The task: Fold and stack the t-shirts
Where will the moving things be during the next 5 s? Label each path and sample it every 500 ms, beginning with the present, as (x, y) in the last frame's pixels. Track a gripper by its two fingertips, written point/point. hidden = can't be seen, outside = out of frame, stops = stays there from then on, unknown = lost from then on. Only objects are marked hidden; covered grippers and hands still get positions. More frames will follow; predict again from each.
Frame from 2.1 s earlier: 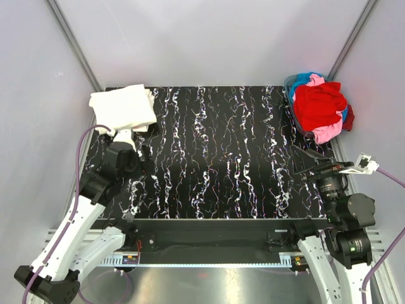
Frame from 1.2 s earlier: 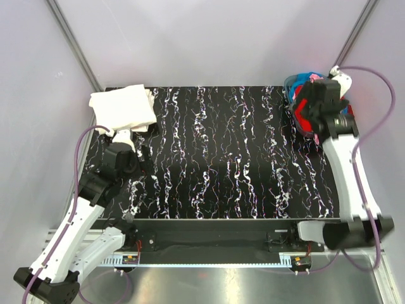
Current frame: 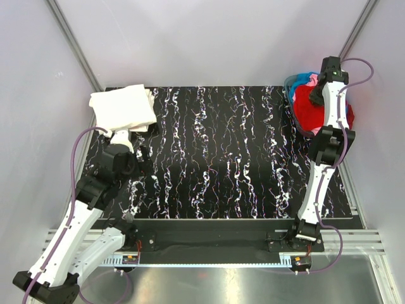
red t-shirt: (318, 105) (282, 105) (212, 121) (225, 193) (225, 193) (225, 193) (225, 193) (225, 193) (221, 179) (211, 163) (202, 173)
left gripper: (144, 146)/(123, 146) (143, 146)/(123, 146) (141, 144)/(121, 144) (144, 145)/(124, 145) (158, 149)/(143, 152) (168, 164)/(171, 184) (169, 180)/(170, 186) (170, 182)/(170, 186) (161, 160)/(160, 163) (129, 141)/(126, 143) (69, 165)/(64, 164)
right gripper: (311, 97)/(316, 103) (289, 92)/(291, 96) (243, 94)/(248, 98) (255, 155)/(271, 164) (251, 165)/(268, 174) (240, 152)/(256, 161) (202, 133)/(212, 144) (200, 148)/(213, 147) (222, 127)/(226, 128) (273, 107)/(277, 110) (359, 131)/(360, 136)

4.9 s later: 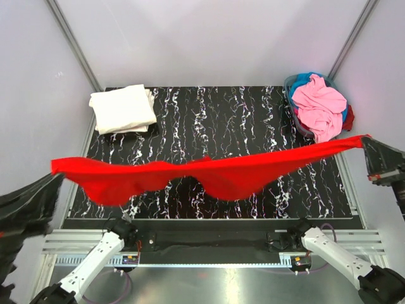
red t-shirt: (199, 172) (218, 181) (235, 172) (239, 171) (239, 171) (239, 171) (239, 171) (237, 170) (222, 162) (218, 158) (218, 158)
left gripper: (63, 174)/(58, 173) (105, 102)/(102, 101) (159, 73)/(140, 73) (167, 105)/(152, 104) (191, 131)/(178, 132) (188, 146)/(176, 147) (182, 149)/(175, 149) (177, 145)/(173, 146) (164, 128)/(161, 129) (165, 125)/(158, 126) (172, 138)/(156, 138)
right gripper: (363, 137)/(365, 141) (328, 85)/(325, 102) (259, 103)/(275, 106) (256, 110)/(272, 115) (235, 147)/(251, 149) (232, 158)/(249, 159) (233, 161)/(250, 162) (234, 163)/(250, 163) (234, 163)/(250, 163) (238, 162)/(254, 163) (250, 159)/(267, 163)

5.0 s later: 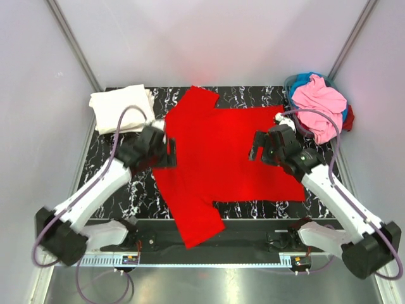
red t-shirt: (218, 158) (218, 158) (218, 158) (218, 158) (218, 158) (218, 157) (218, 157) (218, 157) (218, 156) (219, 150) (219, 144)
left gripper: (173, 139)/(156, 139) (191, 205)/(186, 224) (204, 236)/(194, 245) (203, 239)/(198, 243) (197, 233)/(193, 236) (193, 230)/(190, 233) (189, 227)/(187, 230) (189, 226)/(186, 229) (185, 212)/(181, 214) (179, 179)/(175, 180) (179, 150)/(175, 151)
right gripper: (251, 159)/(268, 163) (258, 168)/(273, 174) (260, 171)/(275, 176) (260, 171)/(275, 177) (280, 167)/(292, 179) (289, 176)/(298, 191) (297, 183)/(303, 200) (298, 184)/(301, 192) (299, 181)/(301, 185) (298, 172)/(300, 176) (297, 164)/(298, 167)

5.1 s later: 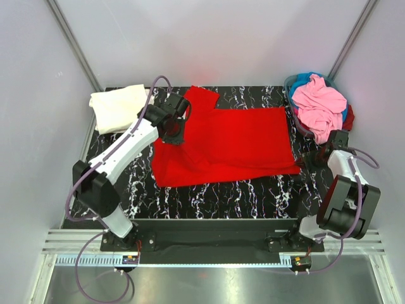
red t-shirt: (219, 142) (219, 139) (219, 139) (219, 139) (219, 139) (219, 139) (220, 141) (221, 145) (221, 151) stops
left gripper: (178, 142)/(175, 143) (177, 131)/(173, 131) (177, 126)/(169, 125) (173, 131)/(167, 137) (166, 142)/(166, 162) (160, 150)/(164, 170) (156, 158)/(159, 171) (153, 166)/(153, 172) (147, 159)/(151, 171) (156, 152)/(158, 166) (184, 156)/(171, 162)
right gripper: (296, 161)/(298, 165) (294, 157)/(296, 161) (291, 149)/(295, 158) (290, 148)/(297, 161) (291, 152)/(301, 167) (289, 157)/(299, 169) (292, 162)/(299, 171) (296, 168)/(299, 173) (292, 168)/(298, 180) (276, 167)/(288, 185) (253, 174)/(266, 186)

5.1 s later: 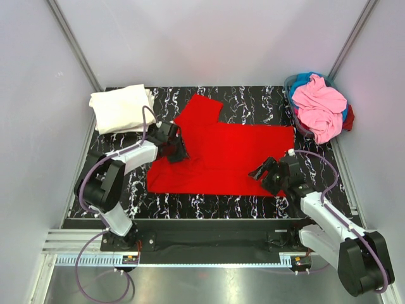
red t-shirt: (221, 155) (221, 155) (221, 155) (221, 155) (221, 155) (221, 155) (221, 155) (220, 153) (222, 157) (225, 163) (224, 165)
left gripper: (188, 156)/(173, 161) (191, 157)/(176, 162) (193, 126)/(177, 132) (184, 92)/(183, 105) (179, 81)/(189, 98) (185, 88)/(193, 100) (190, 99)/(194, 104) (189, 94)/(188, 96) (185, 115)/(182, 117) (179, 154)/(176, 157) (170, 158)/(167, 161)
right gripper: (249, 175)/(263, 186) (249, 175)/(262, 185) (248, 175)/(261, 185) (246, 174)/(259, 184) (245, 173)/(257, 183) (244, 173)/(257, 183) (244, 173)/(257, 183) (252, 160)/(265, 171) (266, 137)/(280, 148) (277, 122)/(291, 131) (275, 125)/(287, 131)

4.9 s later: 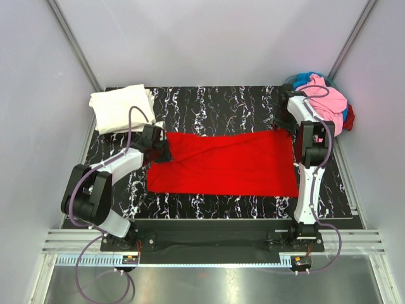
red t-shirt: (225, 165) (224, 165) (224, 165) (223, 163) (221, 163) (221, 166) (221, 166) (222, 157) (221, 156) (220, 161) (220, 164)
left gripper: (171, 158)/(168, 161) (167, 158)/(164, 161) (168, 159)/(164, 162) (166, 142)/(164, 145) (164, 125)/(162, 128) (161, 131)/(158, 133) (160, 131)/(157, 134) (163, 111)/(160, 114) (163, 110)/(160, 112) (159, 122)/(156, 124) (158, 131)/(155, 133)
right gripper: (274, 125)/(288, 132) (278, 123)/(286, 127) (281, 125)/(285, 127) (283, 124)/(286, 125) (284, 124)/(287, 127) (287, 134)/(290, 136) (290, 134)/(293, 137) (289, 115)/(292, 117) (285, 119)/(288, 122) (288, 130)/(291, 133) (292, 137)/(295, 140)

